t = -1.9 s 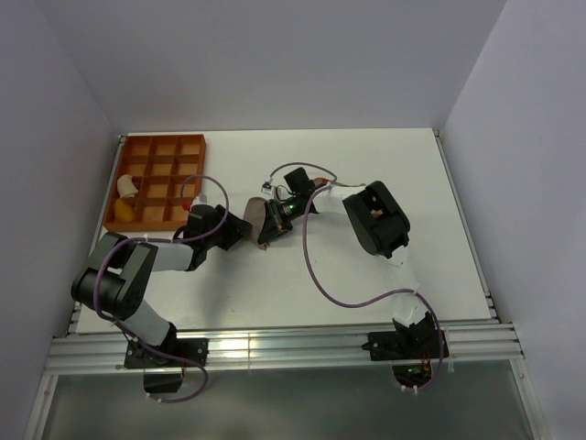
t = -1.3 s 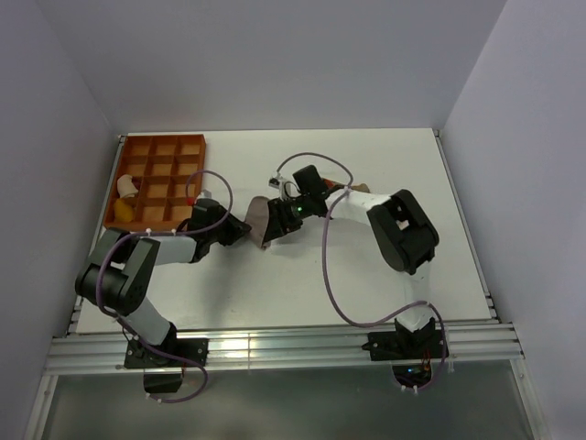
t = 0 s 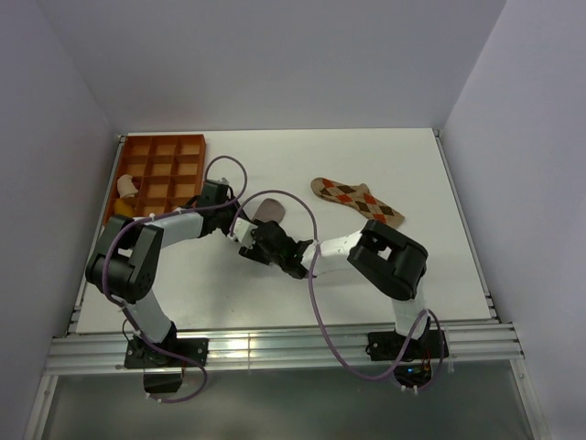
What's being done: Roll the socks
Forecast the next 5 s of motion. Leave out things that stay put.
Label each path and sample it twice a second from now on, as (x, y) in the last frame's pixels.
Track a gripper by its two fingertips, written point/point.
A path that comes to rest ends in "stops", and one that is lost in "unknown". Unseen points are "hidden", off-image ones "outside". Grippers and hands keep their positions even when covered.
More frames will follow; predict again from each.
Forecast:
robot's left gripper: (251, 230)/(255, 228) (251, 230)/(255, 228) (236, 238)/(251, 223) (226, 240)/(240, 224) (235, 238)/(246, 224) (240, 236)/(250, 223) (240, 234)/(248, 222) (245, 228)/(245, 228) (248, 224)/(248, 224) stops
robot's right gripper: (257, 248)/(264, 232) (261, 239)/(261, 239) (258, 237)/(258, 237) (255, 236)/(255, 236) (256, 237)/(256, 237) (256, 237)/(256, 237) (256, 238)/(256, 238) (258, 238)/(258, 238) (268, 242)/(279, 233) (249, 240)/(261, 223) (251, 245)/(260, 231)

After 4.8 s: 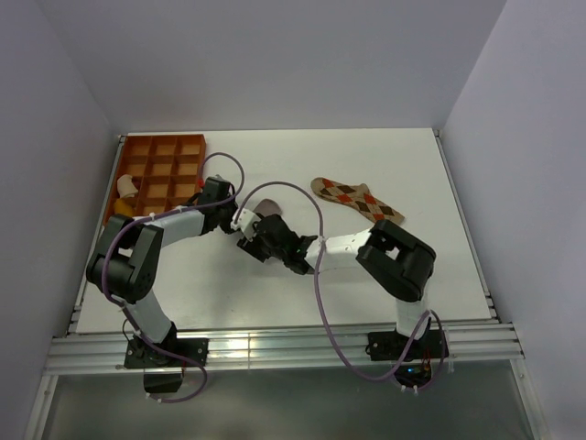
taupe sock: (261, 221) (261, 220) (260, 219) (260, 219) (264, 220) (265, 221) (265, 221) (265, 221) (260, 222) (254, 223) (247, 225)
robot's left gripper: (248, 224)/(248, 224) (249, 224)/(249, 224) (248, 223)/(248, 223) (249, 222)/(249, 222) (250, 223)/(250, 223) (253, 226)/(253, 226) (253, 226)/(253, 226) (253, 226)/(253, 226) (241, 233)/(251, 223) (225, 243)/(238, 227) (225, 245)/(237, 230)
robot's right gripper: (251, 245)/(260, 231) (252, 242)/(262, 228) (256, 233)/(256, 233) (251, 240)/(260, 229) (253, 241)/(262, 230) (255, 230)/(265, 219) (254, 241)/(263, 230) (254, 236)/(261, 228) (253, 235)/(258, 229) (250, 233)/(254, 229) (247, 236)/(250, 234)

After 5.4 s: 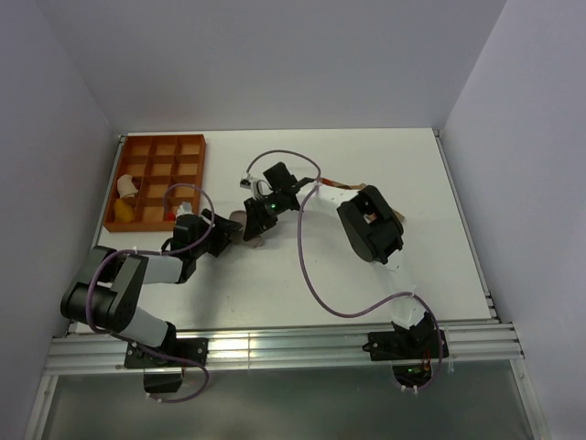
taupe sock: (245, 228) (251, 231) (257, 234) (260, 236) (258, 233) stops
robot's left gripper: (231, 238)/(240, 225) (238, 234)/(245, 224) (247, 234)/(256, 225) (247, 235)/(257, 227) (245, 239)/(254, 231) (246, 238)/(252, 233) (249, 241)/(253, 236) (247, 243)/(251, 237) stops
robot's right gripper: (245, 240)/(248, 239) (246, 243)/(249, 242) (255, 244)/(258, 244) (256, 242)/(258, 243) (256, 241)/(258, 242) (255, 242)/(258, 242) (257, 235)/(268, 224) (246, 254)/(254, 240) (248, 260)/(255, 246) (251, 249)/(262, 231) (252, 256)/(262, 239)

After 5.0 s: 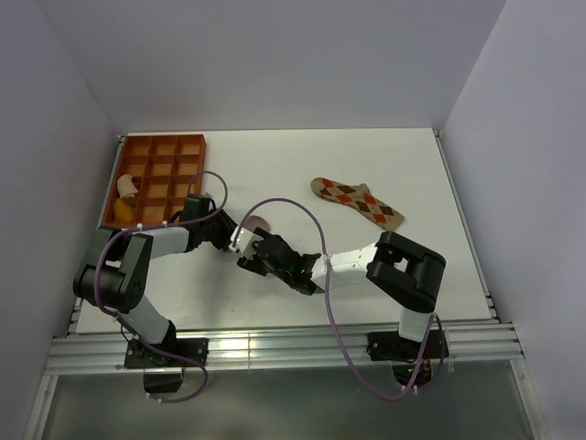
taupe sock: (255, 236) (253, 235) (249, 234) (246, 235) (242, 235) (243, 238) (249, 240) stops
robot's left gripper: (244, 242)/(249, 236) (244, 242)/(248, 236) (241, 240)/(246, 235) (228, 249)/(240, 235) (218, 250)/(228, 236) (226, 241)/(235, 228) (238, 236)/(248, 225) (233, 240)/(246, 227) (228, 252)/(240, 239) (239, 248)/(246, 237) (242, 244)/(246, 238)
robot's right gripper: (252, 256)/(262, 238) (247, 257)/(256, 240) (250, 246)/(251, 242) (247, 244)/(248, 241) (244, 246)/(245, 243) (242, 254)/(243, 251) (251, 249)/(252, 247) stops

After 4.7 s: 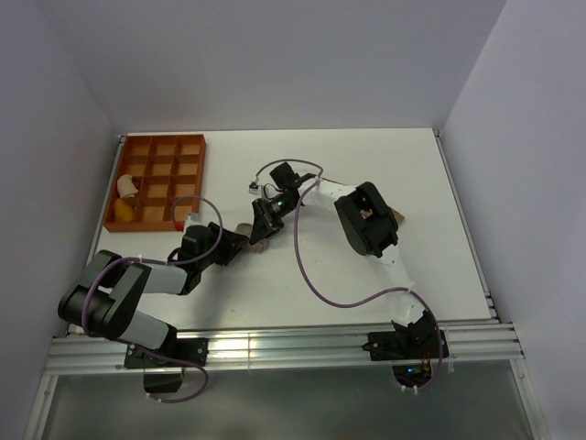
taupe sock: (252, 237) (251, 236) (250, 235) (250, 235) (248, 236) (248, 234) hidden (248, 233) (246, 231) (240, 235) (231, 241)
robot's left gripper: (240, 247)/(246, 238) (242, 243)/(246, 237) (241, 238)/(246, 233) (242, 237)/(246, 233) (243, 237)/(248, 232) (244, 236)/(248, 232) (244, 236)/(249, 232) (245, 236)/(249, 232) (243, 236)/(248, 231) (227, 246)/(238, 232) (211, 255)/(222, 238)
robot's right gripper: (252, 245)/(253, 245) (252, 245)/(255, 245) (267, 247)/(279, 238) (250, 245)/(261, 230) (247, 252)/(257, 237) (248, 249)/(258, 235) (249, 243)/(263, 226) (248, 250)/(260, 233) (251, 238)/(251, 238) (243, 242)/(244, 240) (236, 244)/(237, 241)

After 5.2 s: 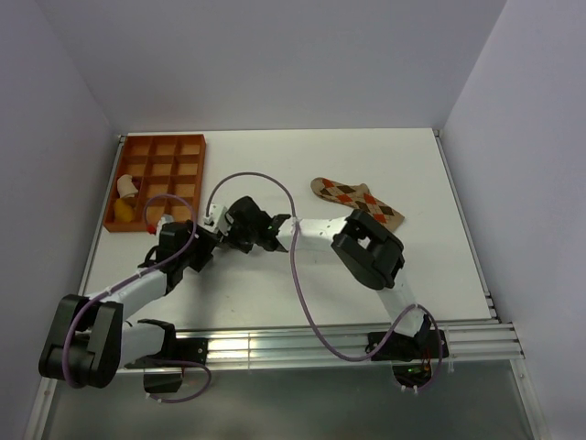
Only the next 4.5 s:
taupe sock: (231, 241) (233, 244) (235, 248) (235, 250) (235, 251) (234, 251) (233, 248) (234, 244) (238, 238) (242, 232)
robot's left gripper: (211, 253)/(221, 237) (222, 243)/(233, 228) (214, 247)/(225, 232) (224, 255)/(234, 240) (220, 252)/(228, 236) (222, 250)/(230, 234) (224, 247)/(230, 234) (227, 244)/(231, 236) (229, 239)/(235, 232) (234, 228)/(242, 222)
robot's right gripper: (232, 245)/(233, 243) (235, 245)/(236, 244) (236, 250)/(237, 251) (234, 250)/(236, 251) (233, 251)/(235, 252) (233, 250)/(235, 251) (234, 249)/(235, 250) (236, 248)/(237, 249) (250, 243)/(258, 246) (277, 233)/(286, 234)

